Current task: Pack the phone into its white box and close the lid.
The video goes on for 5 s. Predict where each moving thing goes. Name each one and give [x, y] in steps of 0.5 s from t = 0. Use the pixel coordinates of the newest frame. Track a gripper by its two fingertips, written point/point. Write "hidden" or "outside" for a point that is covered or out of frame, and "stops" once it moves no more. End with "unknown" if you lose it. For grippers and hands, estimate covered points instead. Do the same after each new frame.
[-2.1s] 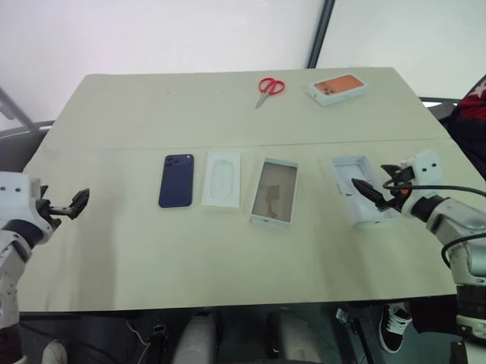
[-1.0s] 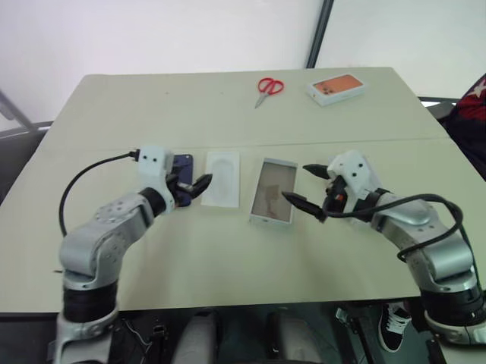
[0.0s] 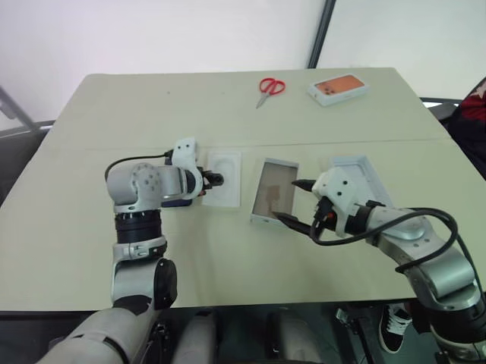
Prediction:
white insert tray: [222, 179] [225, 171] [239, 154] [271, 183] [272, 189] [273, 190] [275, 190] [276, 191] [275, 192] [274, 191] [270, 194]
left gripper: [223, 179]/[212, 186] [220, 176]/[217, 179] [228, 160]/[226, 163] [260, 185]/[260, 189] [263, 185]/[260, 188] [256, 178]/[240, 177] [216, 203]/[193, 181] [217, 218]/[198, 191] [215, 216]/[196, 190] [212, 215]/[192, 190] [207, 214]/[186, 190]
right gripper: [272, 213]/[292, 183] [275, 211]/[294, 181] [291, 204]/[312, 174] [309, 200]/[331, 172] [305, 198]/[326, 171] [287, 188]/[300, 168] [270, 175]/[275, 167] [276, 179]/[278, 170] [278, 193]/[279, 184] [274, 210]/[275, 204] [270, 229]/[271, 222]

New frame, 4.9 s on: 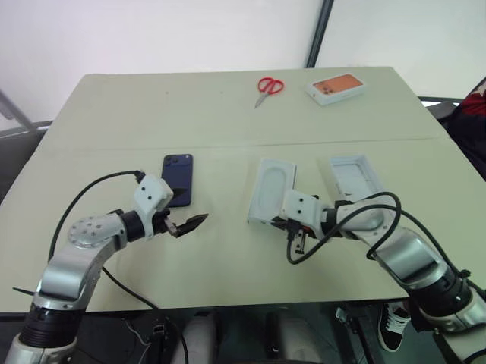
dark blue phone: [177, 180] [177, 180] [177, 180] [174, 181] [174, 181] [176, 180] [176, 178] [176, 176] [199, 172] [229, 167] [243, 184]
white insert tray: [273, 191] [259, 204] stops
white box base with brown interior: [272, 193] [259, 207] stops
left gripper: [209, 215]/[188, 190] [199, 213]/[178, 190] [162, 192]/[134, 184] [164, 187]/[148, 189] [179, 187]/[168, 192] [182, 187]/[173, 191] [181, 185]/[175, 190] [179, 184]/[177, 189] [200, 181]/[198, 186] [228, 177]/[226, 182] [241, 193]/[239, 197]
right gripper: [270, 224]/[273, 219] [267, 250]/[264, 231] [230, 197]/[230, 191] [199, 194]/[199, 191] [188, 201]/[189, 197] [187, 202]/[188, 198] [187, 203]/[188, 199] [187, 203]/[188, 199] [220, 195]/[221, 191] [261, 184]/[262, 180] [295, 181]/[295, 178]

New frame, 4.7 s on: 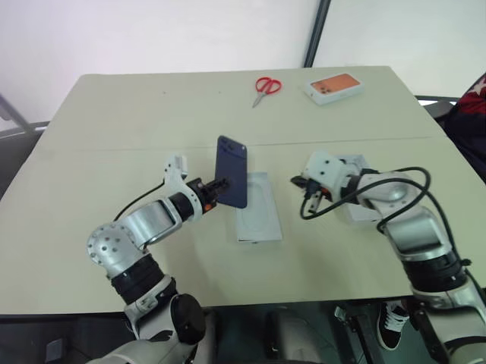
dark blue phone: [231, 171] [251, 193] [261, 203] [259, 203] [261, 207] [262, 207] [264, 207] [278, 205] [302, 207] [315, 209] [315, 209]
white insert tray: [258, 207] [260, 207] [261, 207] [261, 207] [261, 207] [262, 207] [265, 208] [278, 206] [302, 208] [315, 210] [315, 210]
white box base with brown interior: [258, 209] [260, 209] [261, 209] [261, 209] [261, 209] [262, 209] [265, 210] [278, 208] [302, 210] [315, 212] [315, 212]
left gripper: [229, 182]/[227, 187] [249, 200]/[247, 204] [260, 209]/[257, 213] [260, 204]/[253, 209] [244, 199]/[231, 206] [224, 202]/[214, 206] [242, 214]/[239, 217] [258, 216]/[257, 218] [282, 217]/[281, 219] [294, 218]/[293, 221] [285, 209]/[283, 211]
right gripper: [291, 181]/[292, 178] [297, 180]/[298, 178] [301, 180]/[302, 178] [301, 181]/[302, 179] [299, 181]/[300, 178] [296, 188]/[297, 185] [292, 208]/[292, 205] [301, 213]/[302, 210] [325, 216]/[325, 213] [336, 219]/[337, 216] [339, 213]/[349, 197]

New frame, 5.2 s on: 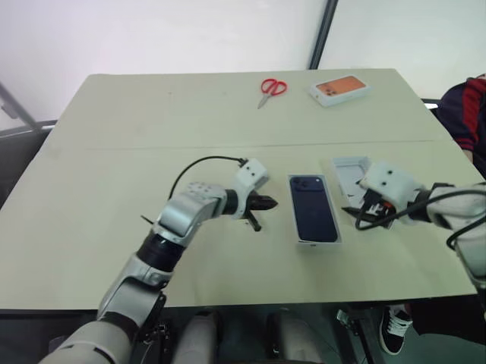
white box lid with blue phone picture: [362, 190] [348, 167] [334, 144] [291, 150] [272, 193] [286, 197] [295, 199] [298, 202] [305, 203] [314, 204] [317, 205]
left gripper: [278, 202]/[276, 205] [259, 198]/[258, 200] [241, 194]/[239, 196] [229, 187]/[228, 189] [239, 184]/[238, 186] [277, 187]/[276, 190] [285, 193]/[284, 195] [277, 198]/[275, 200] [278, 204]/[277, 206] [293, 207]/[291, 210] [294, 209]/[292, 211]
right gripper: [341, 209]/[356, 183] [331, 185]/[342, 170] [322, 161]/[328, 157] [285, 165]/[288, 167] [258, 196]/[261, 199] [297, 168]/[306, 175] [313, 177]/[319, 181] [323, 189]/[326, 189] [330, 198]/[331, 195] [338, 201]/[339, 198] [340, 203]/[342, 201]

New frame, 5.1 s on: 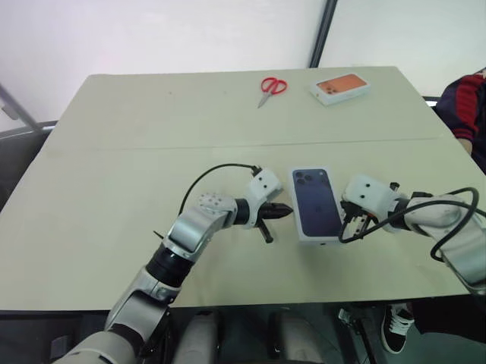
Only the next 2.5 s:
left gripper: [293, 209]/[292, 212] [292, 210]/[291, 212] [293, 210]/[291, 213] [293, 211]/[292, 213] [302, 180]/[300, 183] [303, 191]/[301, 193]
right gripper: [340, 204]/[342, 202] [340, 206]/[342, 203] [342, 206]/[343, 204] [343, 206]/[345, 204] [340, 217]/[342, 215] [331, 233]/[332, 231]

